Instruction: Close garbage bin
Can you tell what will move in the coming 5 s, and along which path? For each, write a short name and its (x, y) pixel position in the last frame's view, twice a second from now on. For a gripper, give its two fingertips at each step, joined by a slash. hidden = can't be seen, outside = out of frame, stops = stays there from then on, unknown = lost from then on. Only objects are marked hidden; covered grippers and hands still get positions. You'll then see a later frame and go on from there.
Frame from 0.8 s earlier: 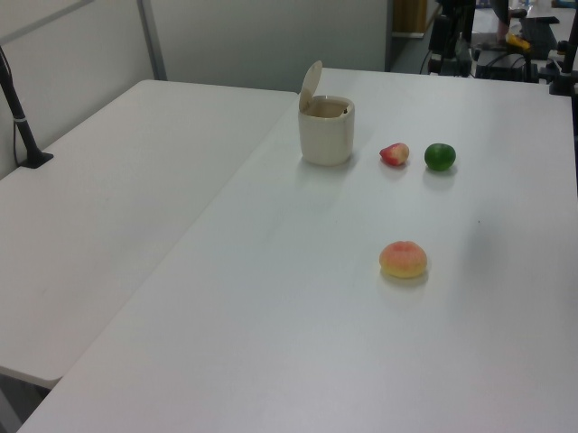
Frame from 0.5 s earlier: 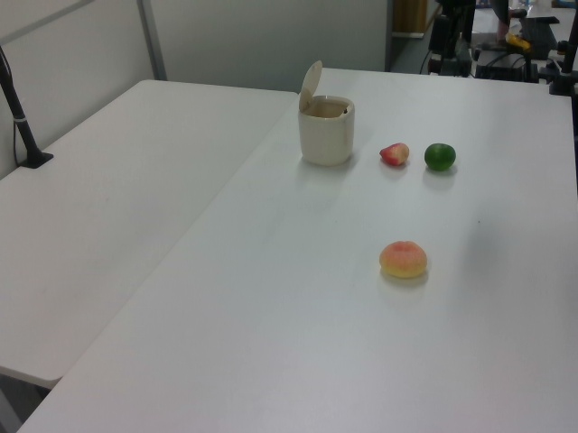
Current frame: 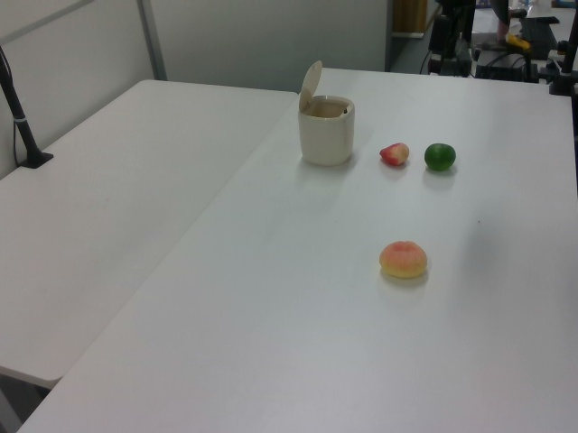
cream garbage bin lid: (311, 86) (311, 86) (311, 86) (311, 86) (311, 86) (311, 86) (311, 86) (311, 86) (312, 86) (318, 91) (324, 101)
gripper: (446, 58)/(434, 72) (440, 68)/(435, 75) (415, 65)/(415, 65) (378, 37)/(377, 37) (348, 28)/(348, 28) (333, 37)/(332, 37) (318, 47)/(317, 47) (314, 59)/(314, 59) (315, 57)/(314, 57) (323, 74)/(323, 74) (336, 92)/(336, 92)

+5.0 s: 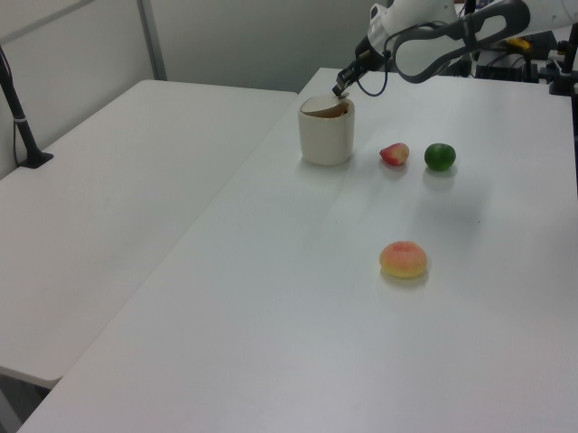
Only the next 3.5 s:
gripper: (336, 92)/(336, 93) (337, 102)/(336, 102) (335, 105)/(335, 106) (336, 106)/(336, 106) (337, 104)/(336, 105) (354, 88)/(353, 89) (416, 65)/(405, 76) (459, 39)/(447, 51)

